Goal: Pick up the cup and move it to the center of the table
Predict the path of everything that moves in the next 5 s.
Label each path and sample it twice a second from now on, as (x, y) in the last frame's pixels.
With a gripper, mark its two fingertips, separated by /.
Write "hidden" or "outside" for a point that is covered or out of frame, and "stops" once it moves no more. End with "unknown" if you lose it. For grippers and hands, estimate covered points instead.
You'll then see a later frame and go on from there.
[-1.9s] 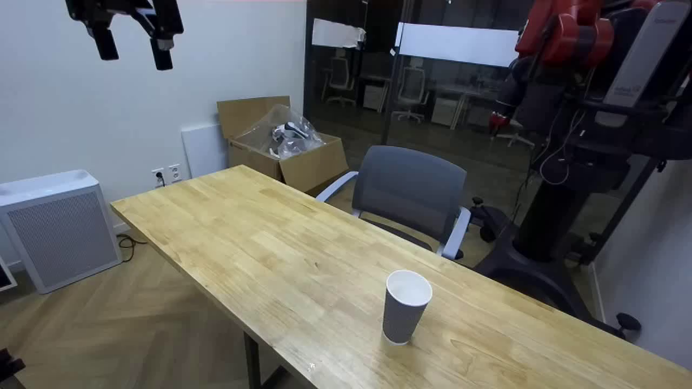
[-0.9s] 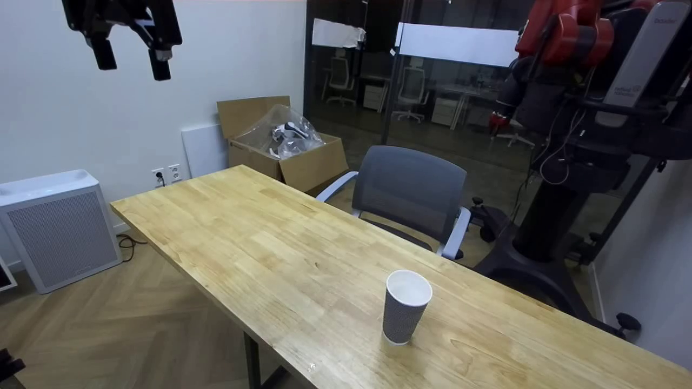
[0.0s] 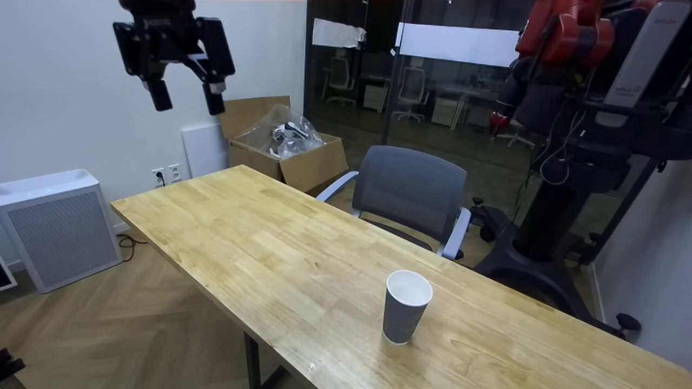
gripper: (218, 111)/(169, 108) (297, 166)/(248, 166) (297, 156)/(249, 149) (301, 173)/(253, 158) (305, 172)/(257, 157) (372, 219)/(320, 198) (391, 238)/(338, 215) (426, 263)/(375, 239) (424, 267)/(372, 246) (415, 292)/(368, 276) (414, 297)/(371, 285)

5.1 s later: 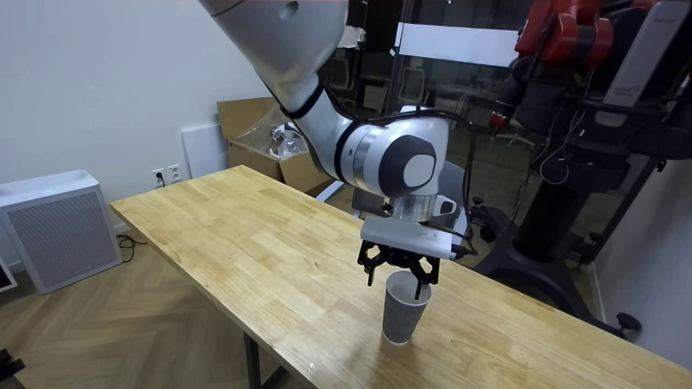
gray paper cup: (405, 307) (405, 307) (405, 307) (408, 308) (411, 309) (409, 278) (403, 261) (392, 259) (382, 260) (382, 272) (385, 272)
gripper: (415, 296)/(372, 284) (416, 295)/(373, 284) (412, 296)/(371, 285) (403, 296)/(381, 290) (393, 294)/(392, 294) (395, 278)/(394, 278) (386, 232)/(385, 232) (373, 235)/(372, 235) (370, 247)/(369, 246) (369, 257)/(368, 257) (377, 260)/(369, 257)

